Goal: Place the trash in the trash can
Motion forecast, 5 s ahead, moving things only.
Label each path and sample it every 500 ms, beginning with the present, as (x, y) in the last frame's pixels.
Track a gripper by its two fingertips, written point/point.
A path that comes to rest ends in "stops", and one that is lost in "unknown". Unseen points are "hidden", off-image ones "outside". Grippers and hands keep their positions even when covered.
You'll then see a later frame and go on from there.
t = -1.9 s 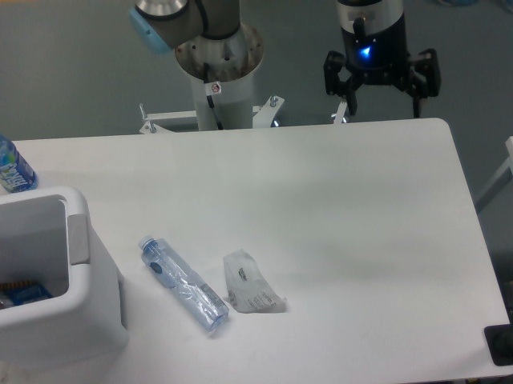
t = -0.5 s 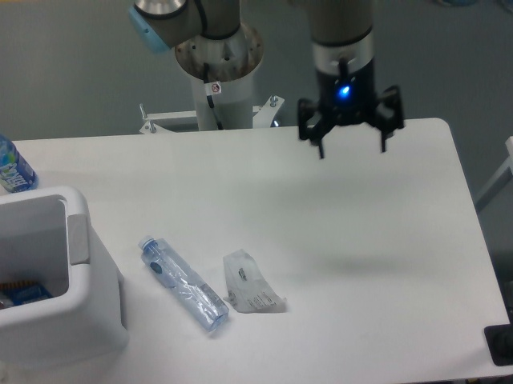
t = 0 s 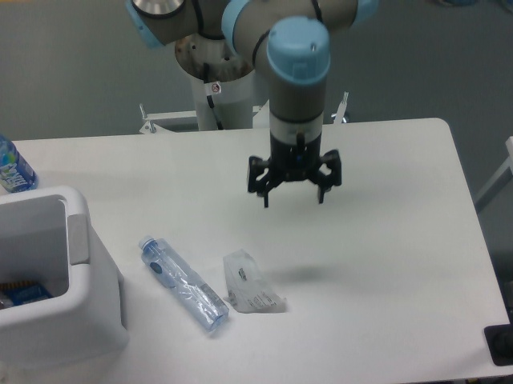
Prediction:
crumpled clear plastic wrapper: (251, 286) (251, 286) (251, 286) (251, 286) (255, 293) (275, 303) (299, 312) (311, 316) (217, 297) (66, 271) (29, 270)
gripper: (315, 200)/(265, 204) (293, 230)/(247, 235) (282, 246)/(239, 253) (274, 262)/(238, 268) (256, 268)/(255, 268) (272, 282)/(272, 282) (306, 290)/(306, 290) (293, 278)/(293, 278) (199, 251)/(199, 251) (42, 218)/(42, 218) outside

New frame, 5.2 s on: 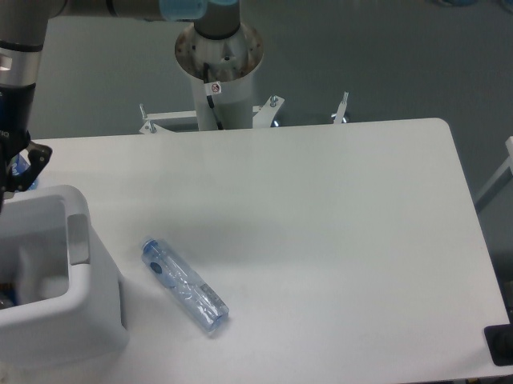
crumpled clear plastic wrapper: (36, 274) (51, 281) stops
clear plastic bottle: (185, 286) (185, 286) (185, 286) (185, 286) (185, 286) (185, 286) (185, 286) (185, 286) (189, 279) (189, 274) (212, 284)
gripper: (16, 209)/outside (92, 216)/(20, 215) (246, 249)/(196, 268) (277, 279)/(236, 304) (265, 297)/(227, 323) (239, 306)/(200, 329) (233, 306)/(195, 329) (232, 305)/(196, 326) (227, 307)/(201, 322) (225, 306)/(202, 319) (239, 307)/(215, 321)

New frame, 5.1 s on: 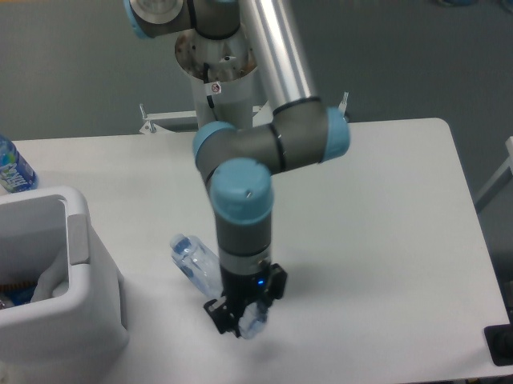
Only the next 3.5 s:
clear plastic bottle: (217, 286) (240, 296) (169, 256) (64, 237) (24, 269) (26, 283) stops
gripper: (261, 311)/(236, 326) (291, 328)/(259, 345) (257, 277)/(215, 290) (100, 258)/(45, 261) (1, 297)/outside (17, 309)/outside (179, 296)/(107, 317) (335, 235)/(274, 255)

